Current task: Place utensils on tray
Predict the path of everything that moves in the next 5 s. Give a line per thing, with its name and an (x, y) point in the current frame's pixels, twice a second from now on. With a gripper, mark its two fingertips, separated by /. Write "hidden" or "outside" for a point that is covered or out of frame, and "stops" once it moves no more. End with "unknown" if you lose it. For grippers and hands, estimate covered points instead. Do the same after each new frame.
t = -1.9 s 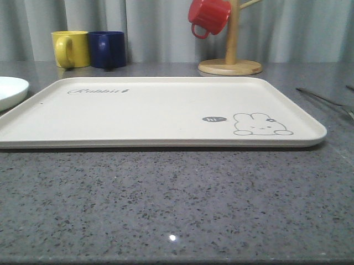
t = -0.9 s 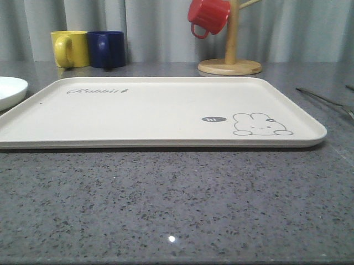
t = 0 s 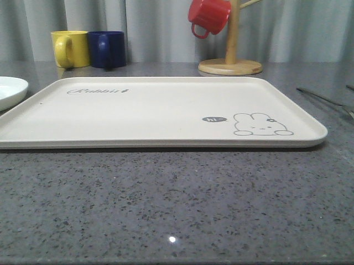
white plate: (9, 93) (9, 93) (9, 93) (8, 88) (22, 44) (68, 71) (89, 93) (90, 99) stops
robot's left gripper: outside outside outside outside outside outside outside/(3, 31) outside/(0, 12) outside outside outside

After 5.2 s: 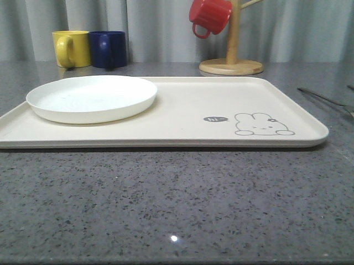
metal fork: (332, 102) (332, 102) (332, 102) (332, 102) (324, 95) (274, 71) (196, 95) (188, 107) (183, 107) stops
robot's right gripper: outside outside outside (316, 81)/(342, 82) (327, 99)/(331, 100) (242, 52)/(246, 53) (182, 89)/(185, 90) (167, 91)/(189, 97) (190, 46)/(218, 52) (293, 31)/(321, 34) outside

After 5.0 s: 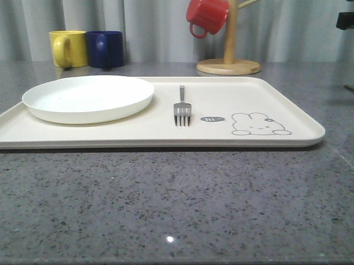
metal chopsticks: (351, 88) (351, 88) (347, 91) (307, 72) (274, 79) (243, 94) (217, 105) stops
robot's right gripper: outside outside outside (322, 62)/(332, 62) (213, 100)/(222, 102) (201, 98)/(221, 104) (256, 29)/(287, 31) outside outside outside outside

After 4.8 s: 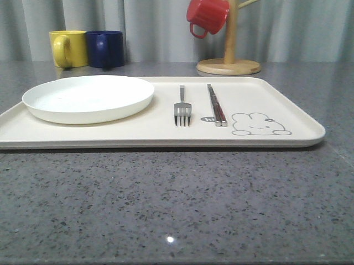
metal spoon: hidden (339, 41) (292, 68) (257, 97) (253, 104) stops
robot's right gripper: outside outside (256, 46)/(260, 47) (239, 85)/(243, 86) (231, 78)/(252, 84) (279, 12)/(279, 12) (333, 2)/(333, 2) outside outside outside outside

